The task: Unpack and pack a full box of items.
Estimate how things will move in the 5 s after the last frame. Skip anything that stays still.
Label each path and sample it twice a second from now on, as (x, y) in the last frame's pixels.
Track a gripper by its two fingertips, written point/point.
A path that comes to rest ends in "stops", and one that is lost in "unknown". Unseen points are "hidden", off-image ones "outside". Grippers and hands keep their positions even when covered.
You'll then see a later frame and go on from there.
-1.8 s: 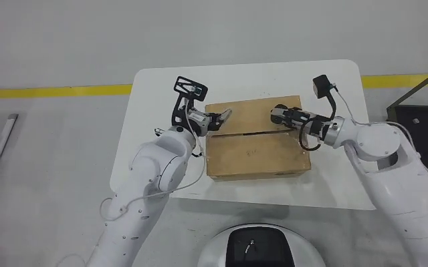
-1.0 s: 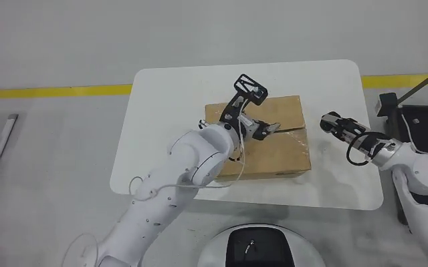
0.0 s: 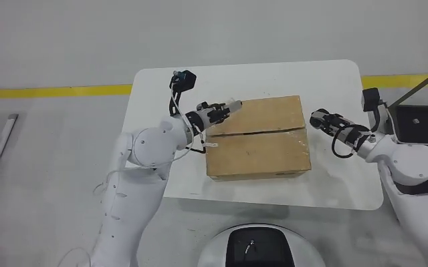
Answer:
robot's left gripper: (207, 110)/(243, 104) (207, 105)/(241, 98) (225, 113)/(257, 105) (252, 124)/(288, 122) (279, 126)/(321, 131) (281, 105)/(327, 107) (214, 100)/(247, 87) (193, 120)/(224, 106) (195, 121)/(225, 109) (195, 121)/(225, 109) (197, 128)/(225, 114)
robot's right gripper: (311, 114)/(311, 115) (306, 120)/(306, 120) (299, 121)/(299, 121) (300, 118)/(301, 118) (317, 121)/(317, 121) (323, 120)/(324, 120) (307, 108)/(321, 117) (279, 95)/(312, 99) (264, 102)/(282, 105) (269, 101)/(270, 101) (260, 108)/(261, 108)

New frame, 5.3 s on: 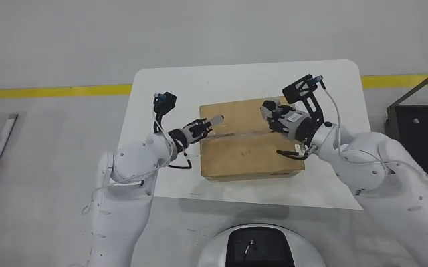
robot's left gripper: (195, 131)/(224, 117) (195, 129)/(221, 115) (215, 121)/(216, 121) (227, 124)/(227, 124) (229, 126)/(229, 126) (219, 114)/(219, 114) (215, 119)/(215, 119) (223, 126)/(223, 126) (231, 130)/(231, 130) (230, 130)/(234, 129) (204, 128)/(233, 113)
robot's right gripper: (261, 108)/(261, 108) (255, 110)/(256, 109) (267, 113)/(267, 112) (274, 113)/(274, 112) (273, 115)/(273, 115) (276, 109)/(277, 109) (276, 109)/(277, 109) (279, 111)/(279, 111) (278, 112)/(291, 102) (297, 112)/(316, 103) (302, 114)/(318, 109)

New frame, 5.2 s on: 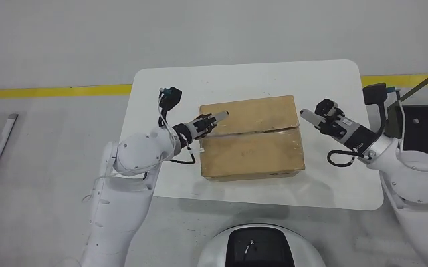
robot's left gripper: (201, 128)/(229, 113) (211, 119)/(214, 117) (205, 121)/(206, 120) (203, 122)/(206, 120) (204, 124)/(209, 121) (207, 126)/(212, 123) (219, 129)/(224, 127) (225, 135)/(232, 133) (220, 139)/(235, 134) (210, 135)/(231, 126) (215, 134)/(229, 128)
robot's right gripper: (301, 114)/(320, 107) (291, 98)/(312, 93) (245, 100)/(251, 99) (240, 123)/(240, 123) (241, 141)/(241, 141) (245, 145)/(245, 145) (259, 136)/(259, 136) (292, 125)/(294, 125) (292, 144)/(304, 140) (283, 140)/(297, 136) (281, 140)/(290, 137)

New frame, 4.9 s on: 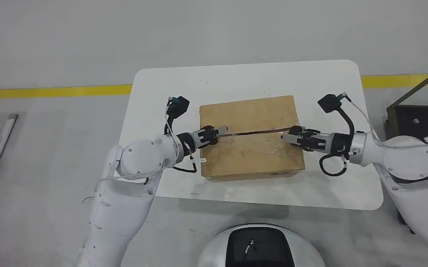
brown cardboard box: (251, 139) (251, 139) (251, 139) (251, 139) (253, 139) (257, 139) (263, 139) (268, 138) stops
clear tape strip: (251, 139) (251, 139) (250, 136) (250, 132) (252, 131) (254, 131) (259, 131) (265, 132) stops
robot's left gripper: (214, 134)/(229, 128) (214, 134)/(229, 127) (210, 131)/(227, 123) (193, 126)/(220, 111) (194, 126)/(221, 111) (213, 121)/(225, 116) (222, 121)/(229, 118) (225, 120)/(230, 118) (247, 127)/(247, 127) (251, 129)/(251, 129) (250, 133)/(250, 133)
robot's right gripper: (281, 138)/(290, 136) (281, 143)/(287, 141) (282, 135)/(282, 135) (280, 114)/(281, 114) (287, 121)/(287, 121) (294, 122)/(294, 122) (295, 125)/(295, 124) (301, 120)/(302, 120) (303, 119)/(303, 119) stops

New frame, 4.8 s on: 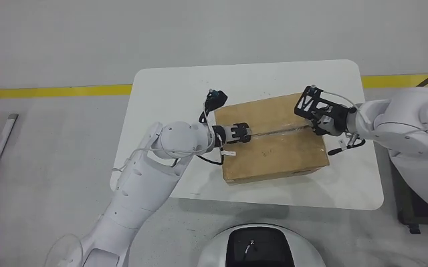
brown cardboard box: (270, 138) (270, 138) (270, 138) (270, 138) (270, 138) (270, 138) (270, 138) (270, 138) (270, 138) (265, 139) (255, 141)
clear tape strip: (267, 133) (267, 133) (267, 133) (268, 134) (268, 134) (268, 134) (268, 134) (268, 134) (268, 134) (264, 135) (255, 137)
robot's left gripper: (251, 132)/(252, 132) (249, 135)/(249, 135) (248, 136)/(248, 136) (248, 136)/(248, 136) (247, 135)/(247, 135) (246, 134)/(246, 134) (245, 135)/(245, 134) (243, 134)/(244, 134) (241, 133)/(241, 133) (221, 125)/(251, 119) (191, 118)/(226, 113)
robot's right gripper: (306, 121)/(306, 120) (306, 120)/(306, 119) (306, 123)/(307, 121) (305, 134)/(329, 103) (297, 111)/(321, 94) (275, 125)/(276, 125) (264, 134)/(265, 134) (288, 127)/(288, 127) (311, 121)/(312, 121) (336, 115)/(336, 115) (290, 139)/(291, 139)

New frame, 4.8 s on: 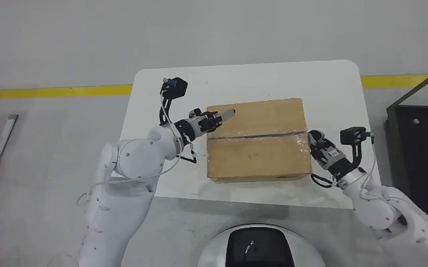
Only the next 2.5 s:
brown cardboard box: (258, 141) (249, 142) (241, 143) stops
clear tape strip: (258, 137) (250, 137) (241, 137) stops
robot's left gripper: (201, 117)/(236, 112) (191, 118)/(226, 113) (181, 95)/(229, 108) (131, 125)/(181, 132) (129, 137)/(180, 142) (129, 137)/(180, 142)
robot's right gripper: (306, 133)/(306, 133) (297, 119)/(297, 119) (332, 117)/(333, 117) (341, 114)/(341, 114) (357, 114)/(357, 114) (342, 123)/(369, 115)

